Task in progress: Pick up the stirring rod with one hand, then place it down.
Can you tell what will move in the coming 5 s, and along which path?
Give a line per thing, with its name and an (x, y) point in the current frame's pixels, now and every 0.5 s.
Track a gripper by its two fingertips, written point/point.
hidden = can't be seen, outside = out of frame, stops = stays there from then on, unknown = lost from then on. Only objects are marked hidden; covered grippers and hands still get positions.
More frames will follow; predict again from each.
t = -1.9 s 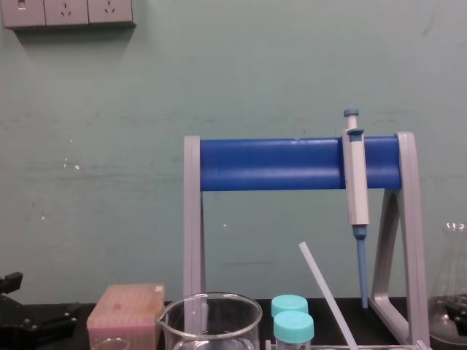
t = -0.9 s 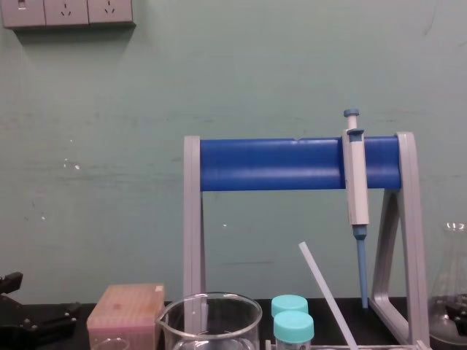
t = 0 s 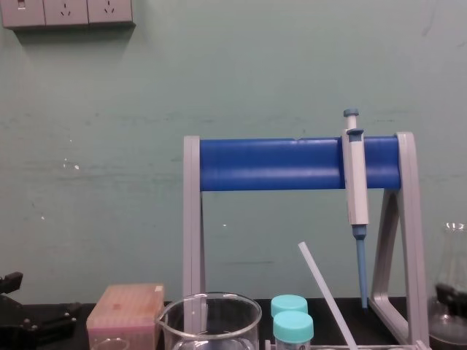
white stirring rod: (344, 326) (344, 326) (344, 326) (344, 326) (344, 326) (343, 326) (343, 325) (345, 304) (364, 240) (414, 165) (418, 171)
right black gripper: (439, 293)/(466, 277) (365, 264)/(408, 248) (311, 285)/(349, 265) (286, 291)/(324, 269) (287, 290)/(321, 269) (296, 284)/(315, 272) (306, 278)/(312, 274) (312, 255)/(318, 251) (341, 183)/(347, 180) (393, 104)/(398, 101) (399, 108)/(405, 105)

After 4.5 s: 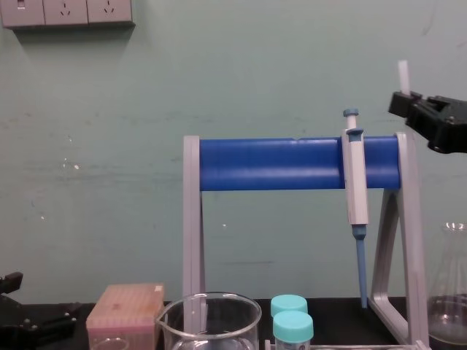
white stirring rod: (414, 165) (418, 171) (420, 174) (419, 176) (418, 177) (417, 178) (417, 180) (410, 189) (393, 209) (376, 229) (363, 258)
right black gripper: (393, 104)/(398, 101) (399, 108)/(405, 105) (401, 111)/(407, 108) (400, 113)/(405, 110) (398, 115)/(404, 112) (397, 115)/(403, 113) (397, 117)/(403, 114) (391, 128)/(396, 125) (373, 151)/(379, 147) (355, 173)/(361, 169) (341, 201)/(347, 198)

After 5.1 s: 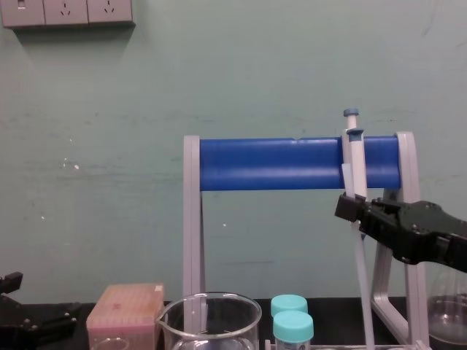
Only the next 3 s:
white stirring rod: (360, 263) (355, 294) (354, 313) (352, 324) (336, 329) stops
right black gripper: (339, 207)/(344, 203) (331, 240)/(337, 236) (326, 262)/(332, 258) (323, 273)/(330, 267) (329, 277)/(342, 264) (385, 284)/(404, 270) (442, 291)/(466, 276)

